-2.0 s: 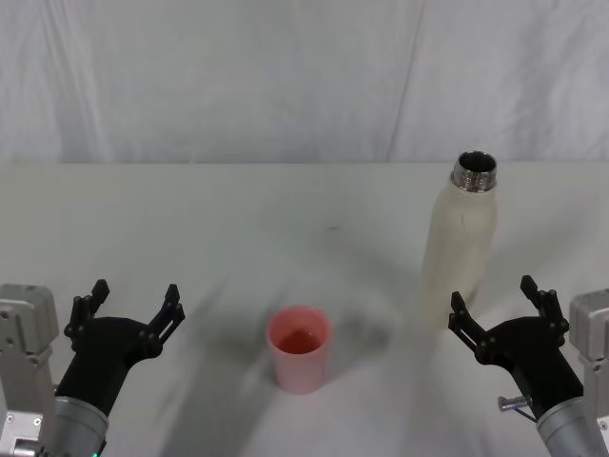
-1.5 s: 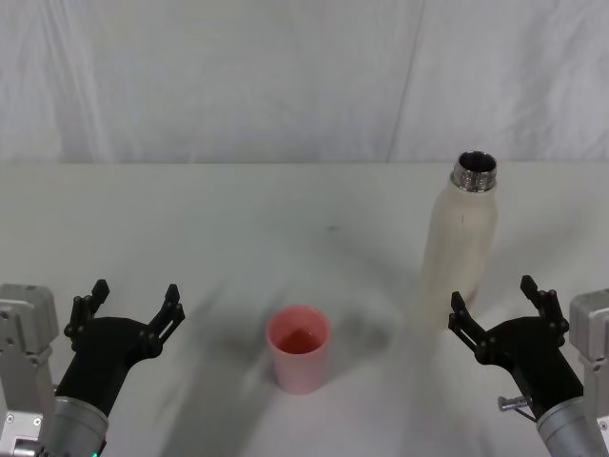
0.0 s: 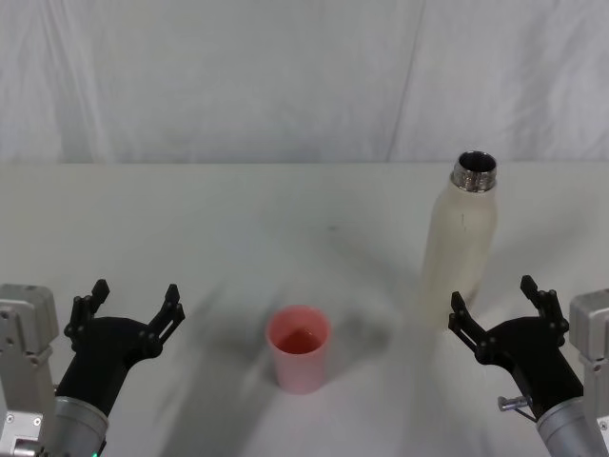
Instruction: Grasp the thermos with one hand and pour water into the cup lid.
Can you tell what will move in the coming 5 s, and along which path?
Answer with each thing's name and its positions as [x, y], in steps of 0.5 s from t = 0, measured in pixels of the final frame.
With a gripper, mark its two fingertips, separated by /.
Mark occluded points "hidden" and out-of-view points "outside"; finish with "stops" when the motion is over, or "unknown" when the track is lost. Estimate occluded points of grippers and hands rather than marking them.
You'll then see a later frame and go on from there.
robot's right gripper: [456, 290]/[522, 278] [456, 291]/[522, 278] [452, 285]/[514, 272] [451, 274]/[511, 262] [441, 268]/[499, 254] [433, 270]/[490, 256] [433, 269]/[489, 257] [429, 263]/[484, 253] [424, 259]/[479, 248] [420, 257]/[473, 246] [415, 253]/[468, 241]

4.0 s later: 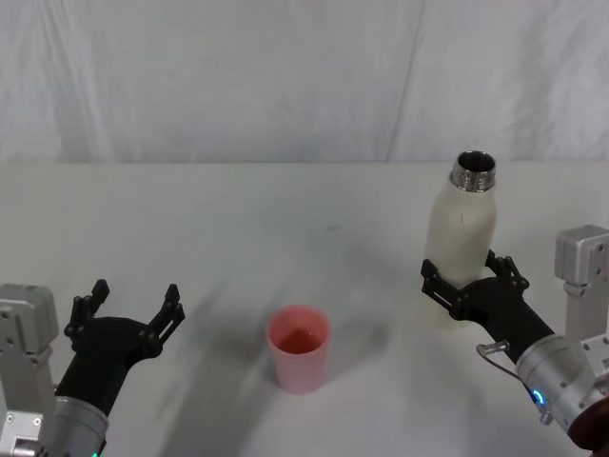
cream thermos with steel neck: [459, 244] [457, 243] [455, 242] [453, 241] [455, 241] [457, 238] [465, 226] [456, 226] [448, 227] [439, 231] [431, 240]
robot's right gripper: [424, 259]/[479, 248] [420, 257]/[473, 246] [415, 253]/[468, 241] [415, 253]/[468, 242] [416, 253]/[467, 242] [416, 253]/[468, 242] [429, 235]/[483, 221] [430, 235]/[486, 215] [421, 240]/[477, 210] [409, 249]/[464, 212] [407, 258]/[461, 217]

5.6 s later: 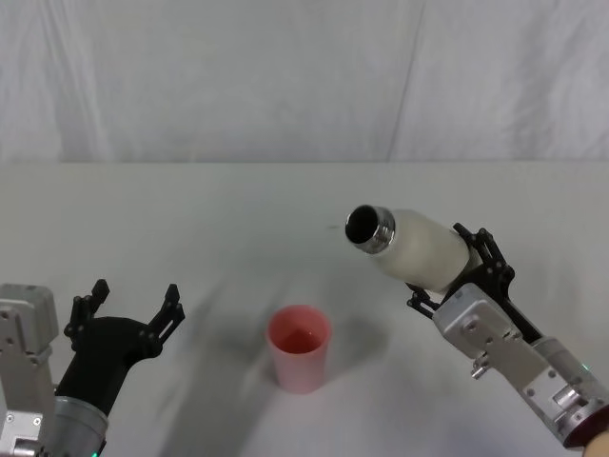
cream thermos with steel neck: [422, 251] [415, 262] [414, 267] [414, 268] [410, 267] [404, 268] [401, 269] [399, 267] [399, 266] stops
robot's right gripper: [406, 271]/[455, 225] [405, 281]/[449, 233] [403, 283]/[440, 233] [403, 280]/[438, 230] [402, 278]/[433, 228] [395, 279]/[423, 229] [393, 280]/[418, 231] [393, 277]/[417, 228] [394, 277]/[416, 228] [395, 273]/[416, 225] [392, 272]/[412, 223]

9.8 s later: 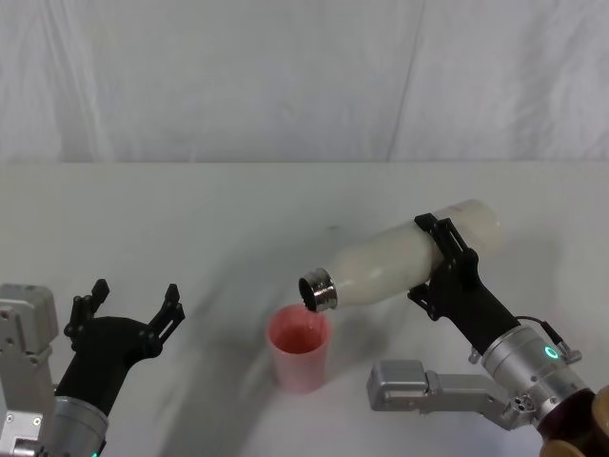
cream thermos with steel neck: [403, 254] [404, 255] [405, 256] [405, 257] [404, 258] [403, 259] [402, 258] [404, 250] [416, 231] [457, 218] [490, 209]
robot's right gripper: [399, 264]/[418, 217] [400, 265]/[419, 218] [401, 266]/[420, 218] [400, 266]/[419, 219] [400, 267]/[418, 220] [400, 267]/[418, 220] [398, 268]/[417, 220] [397, 261]/[427, 211] [406, 248]/[451, 200] [433, 227]/[492, 190] [455, 223]/[515, 200]

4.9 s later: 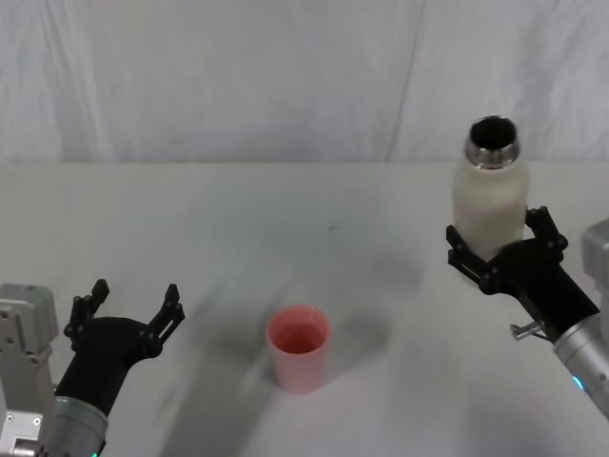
cream thermos with steel neck: [490, 207] [492, 217] [494, 227] [493, 234] [478, 229] [463, 225] [460, 225] stops
robot's right gripper: [450, 224]/[510, 198] [470, 225]/[527, 211] [468, 242]/[523, 231] [452, 249]/[505, 236] [443, 242]/[494, 230] [425, 236]/[475, 224] [421, 241]/[470, 229] stops

